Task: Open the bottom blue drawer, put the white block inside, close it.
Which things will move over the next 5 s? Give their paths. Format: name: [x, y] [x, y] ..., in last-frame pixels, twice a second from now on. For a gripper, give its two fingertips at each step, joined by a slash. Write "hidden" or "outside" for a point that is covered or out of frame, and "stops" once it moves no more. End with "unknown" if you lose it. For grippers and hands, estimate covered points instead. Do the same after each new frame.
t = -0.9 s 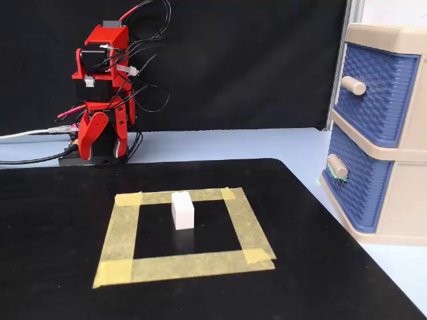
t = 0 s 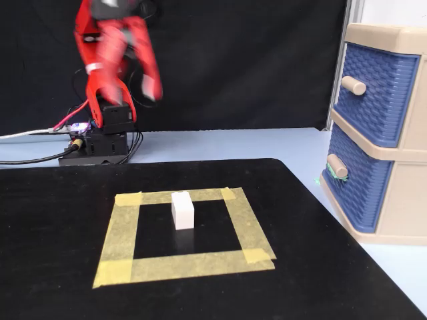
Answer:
blue drawer with green-marked handle: [404, 177] [404, 177] [404, 177] [401, 177] [346, 173] [318, 171] stops
white block: [183, 211] [183, 211] [183, 211] [183, 211] [183, 211] [183, 211] [183, 211] [183, 211] [235, 166] [287, 121] hidden
red robot gripper: [116, 105]/[154, 100] [263, 165]/[277, 132] [319, 184]/[330, 151] [327, 179]/[337, 156] [265, 178]/[279, 154] [207, 113]/[238, 91] [171, 179]/[209, 173] [160, 223]/[199, 221] [218, 179]/[251, 173] [276, 135]/[302, 125] [217, 135]/[252, 133]

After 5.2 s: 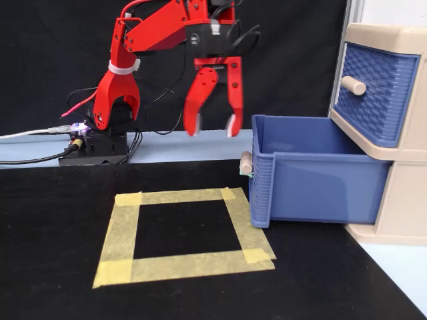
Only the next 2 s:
blue drawer with green-marked handle: [318, 171] [370, 175] [401, 177] stops
red robot gripper: [193, 135]/[232, 137] [256, 153]/[293, 145] [264, 163]/[300, 152] [191, 161]/[226, 155] [118, 159]/[152, 158]

